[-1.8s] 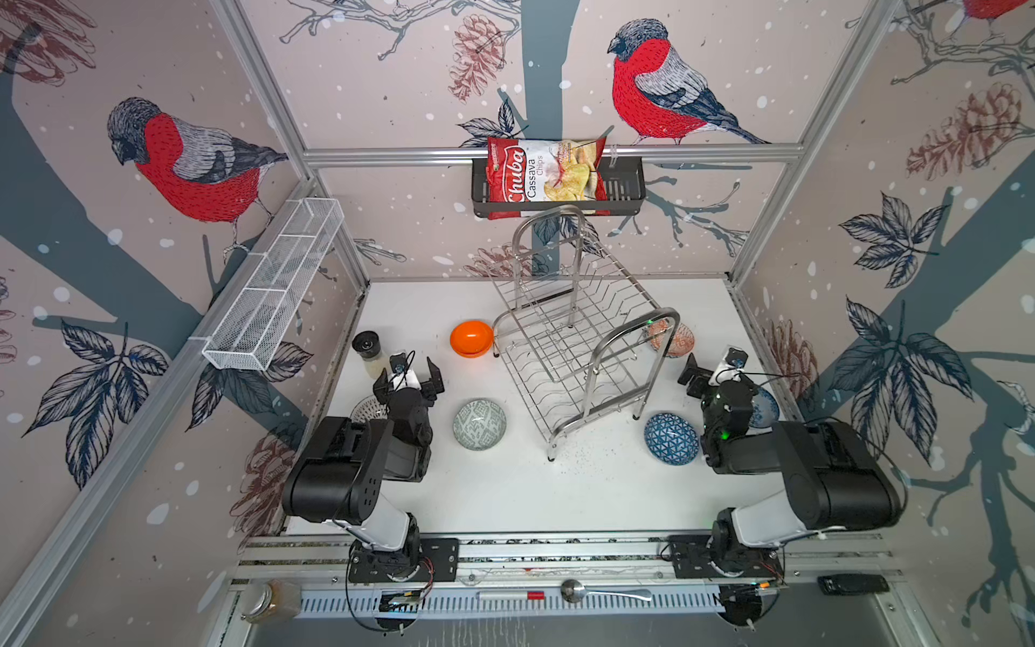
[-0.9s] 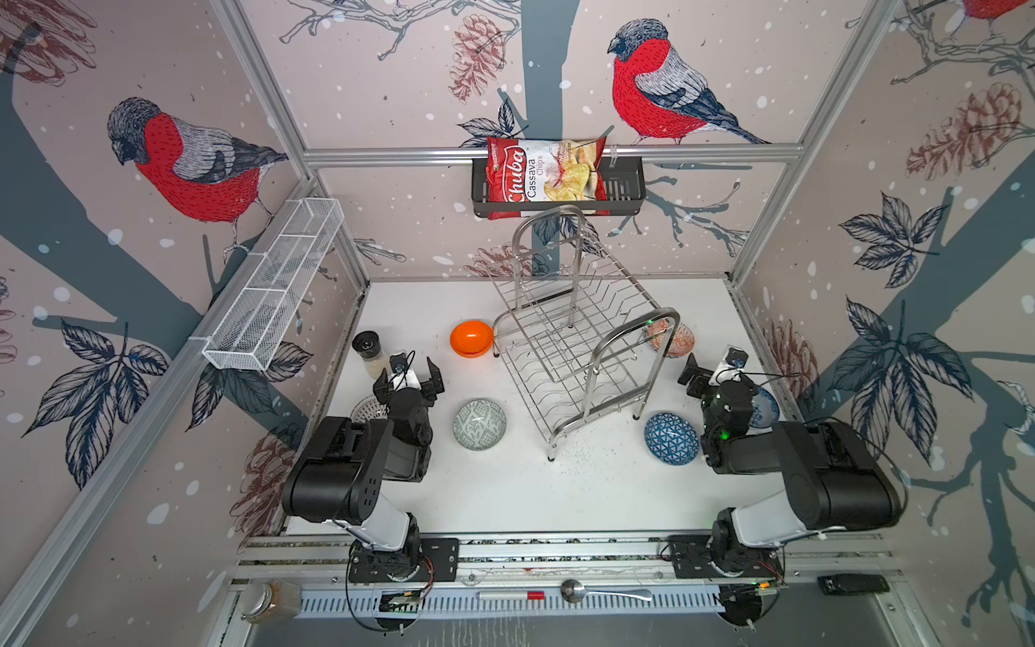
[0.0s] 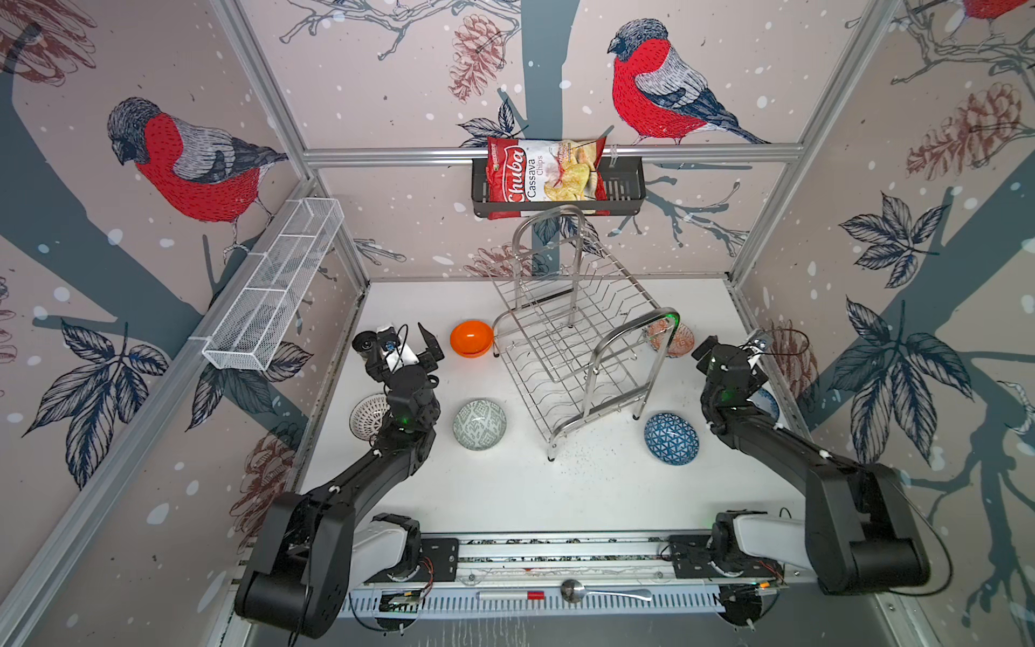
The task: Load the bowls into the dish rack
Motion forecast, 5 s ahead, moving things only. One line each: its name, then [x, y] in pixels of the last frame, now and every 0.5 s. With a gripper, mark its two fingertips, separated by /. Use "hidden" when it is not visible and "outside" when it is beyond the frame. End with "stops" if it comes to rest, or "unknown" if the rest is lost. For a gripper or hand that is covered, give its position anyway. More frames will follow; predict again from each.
robot's left gripper: [376, 344]/[418, 326] [432, 362]/[464, 342] [471, 379]/[504, 364] [491, 386]/[522, 373] [511, 382]/[543, 373] [533, 381]/[566, 372] [546, 382]/[579, 375] [537, 378]/[573, 374] [527, 391]/[562, 387] [513, 395]/[547, 388] [503, 393]/[536, 385]
robot's right gripper: [715, 338]/[751, 364] [683, 363]/[715, 387] [655, 381]/[686, 401] [642, 386]/[674, 404] [640, 380]/[671, 399] [645, 365]/[676, 387] [654, 353]/[684, 376] [653, 355]/[682, 375] [644, 365]/[669, 386] [629, 362]/[649, 382] [619, 356]/[632, 368]

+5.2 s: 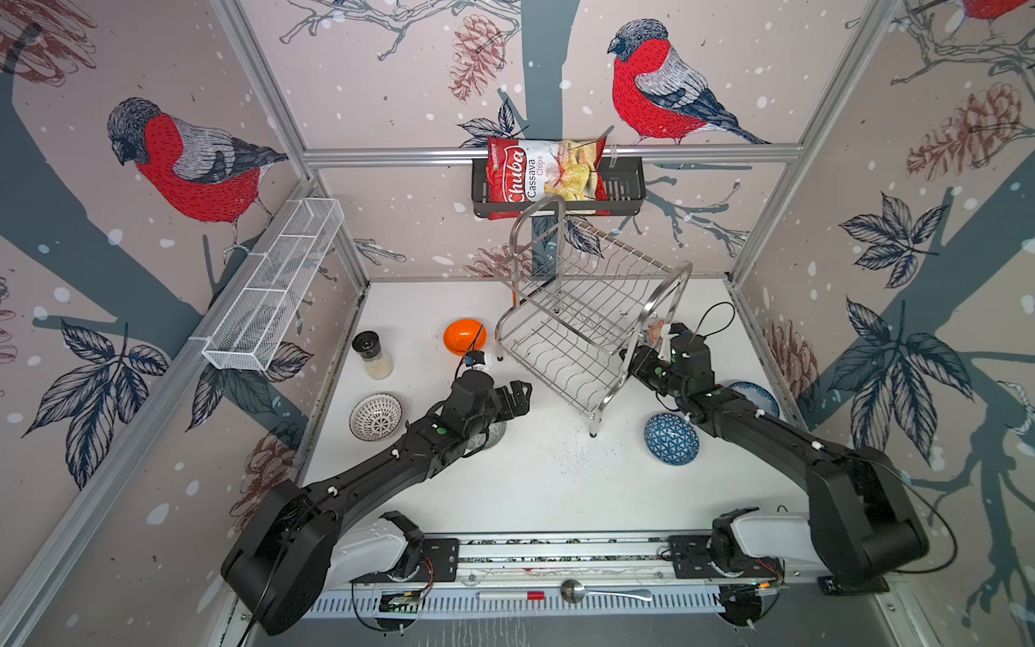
chrome two-tier dish rack: [587, 315] [574, 322] [572, 322] [569, 314] [567, 305] [565, 297] stops
robot's left gripper: [497, 394]/[530, 386] [486, 392]/[519, 384] [479, 393]/[512, 383] [471, 391]/[503, 379] [472, 385]/[504, 372] stops
robot's right gripper: [622, 352]/[633, 360] [625, 344]/[631, 348] [624, 336]/[628, 339] [614, 319]/[617, 321] [613, 312]/[617, 315] [612, 304]/[615, 307] [607, 298]/[609, 301] [604, 298]/[607, 301] [607, 296]/[609, 299] [609, 296]/[612, 300] [612, 290]/[620, 302]

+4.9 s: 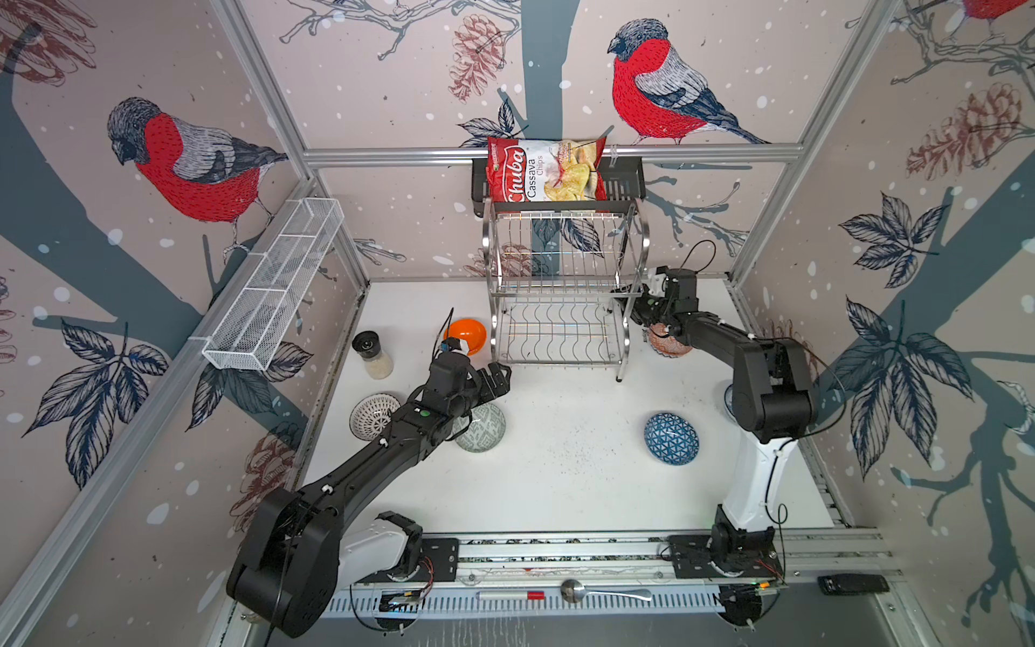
robot's left gripper: [478, 384]/[509, 370] [473, 386]/[505, 373] [461, 396]/[496, 383] [473, 402]/[506, 390] [478, 402]/[509, 391] [479, 403]/[510, 391] [480, 404]/[511, 392] [483, 398]/[513, 385] stops
robot's right gripper: [611, 292]/[619, 303] [619, 284]/[637, 305] [635, 304]/[657, 325] [638, 323]/[659, 344] [634, 324]/[650, 341] [620, 313]/[631, 326] [616, 307]/[625, 317] [615, 305]/[621, 311] [605, 295]/[608, 299] [611, 289]/[622, 301] [635, 312]/[647, 326]

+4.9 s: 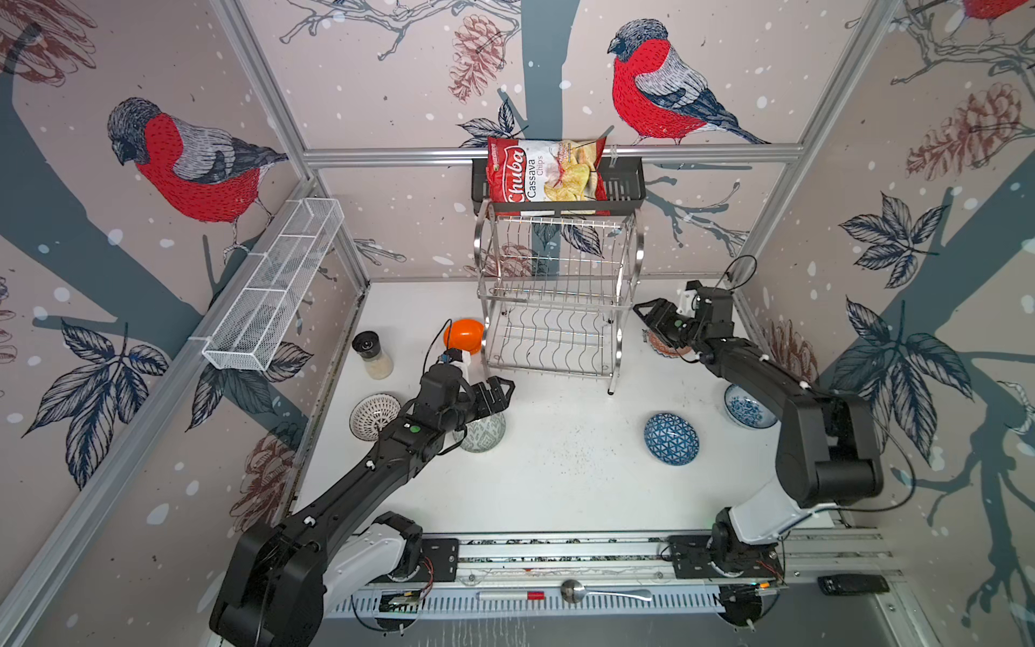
grey-green patterned bowl: [479, 424] [479, 424] [479, 424] [479, 424] [479, 424] [479, 424] [479, 424] [479, 424] [479, 424] [479, 424] [499, 421]
robot's left gripper: [483, 396]/[513, 385] [484, 393]/[514, 382] [484, 396]/[514, 385] [484, 396]/[514, 384] [484, 397]/[513, 385] [483, 396]/[513, 384] [478, 394]/[510, 382] [462, 397]/[496, 383] [441, 417]/[475, 398] [447, 435]/[466, 423] [475, 433]/[478, 431]
robot's right gripper: [634, 308]/[647, 321] [622, 355]/[638, 362] [617, 346]/[632, 351] [608, 340]/[616, 342] [612, 329]/[617, 331] [610, 323]/[615, 325] [611, 322]/[624, 327] [613, 332]/[639, 340] [607, 349]/[638, 356] [611, 352]/[644, 359] [613, 352]/[646, 360]

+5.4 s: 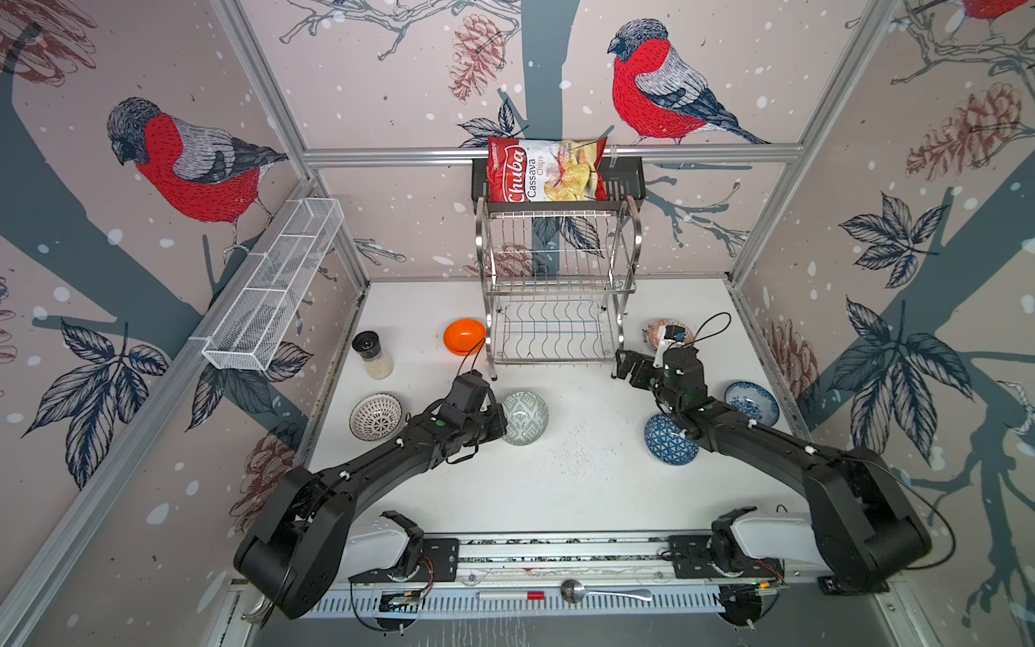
grey-green patterned bowl: [522, 417] [546, 414] [564, 408] [566, 408] [566, 408] hidden hidden [566, 407] [566, 402] [554, 380] [540, 361]
robot's left gripper: [504, 422]/[506, 422] [538, 419]/[540, 418] [544, 412]/[549, 411] [542, 406]/[555, 403] [507, 392]/[541, 383] [468, 400]/[498, 385] [475, 406]/[501, 390] [476, 406]/[502, 390] [478, 406]/[504, 390] [478, 400]/[504, 386] [481, 393]/[505, 379]
robot's right gripper: [618, 352]/[651, 360] [622, 352]/[655, 361] [623, 353]/[656, 362] [624, 352]/[657, 361] [603, 352]/[637, 358] [545, 394]/[580, 385] [533, 412]/[556, 403] [539, 415]/[546, 412] [545, 407]/[547, 406] [545, 384]/[547, 383] [534, 354]/[536, 354]

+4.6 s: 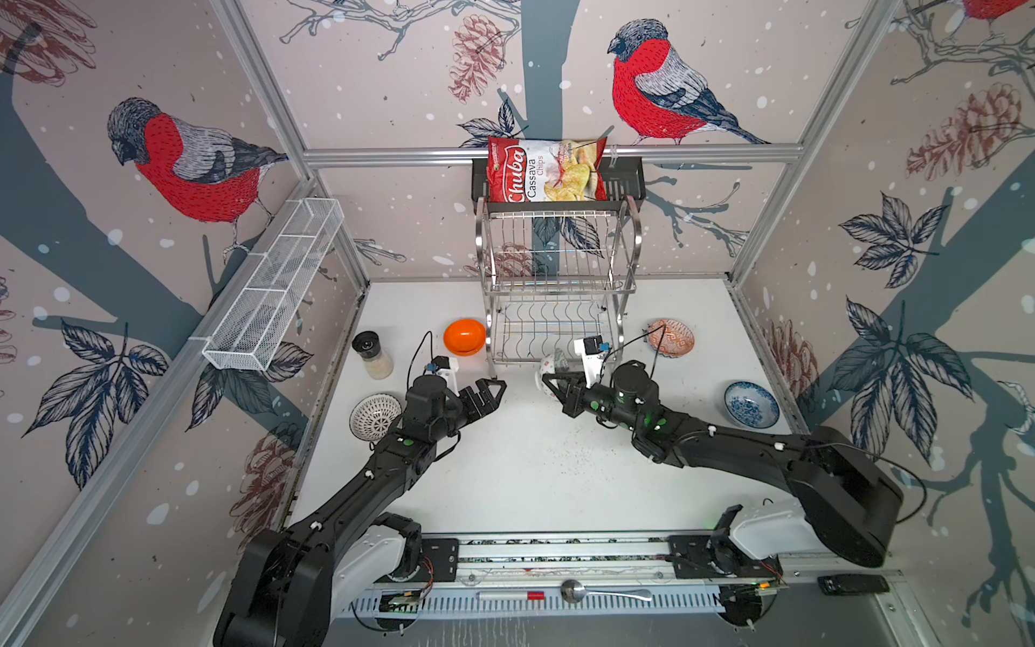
grey-green patterned bowl: [551, 375] [537, 358] [529, 345] [525, 335] [522, 325] [519, 317] [515, 311] stops
robot's left gripper: [480, 398]/[505, 384] [481, 392]/[505, 378] [480, 387]/[505, 374] [484, 383]/[507, 370] [486, 372]/[507, 359] stops
robot's right gripper: [544, 376]/[545, 375] [532, 352]/[533, 352] [529, 333]/[529, 333] [524, 322]/[525, 322] [525, 309]/[526, 310] [519, 300]/[520, 301] [516, 295]/[516, 296] stops

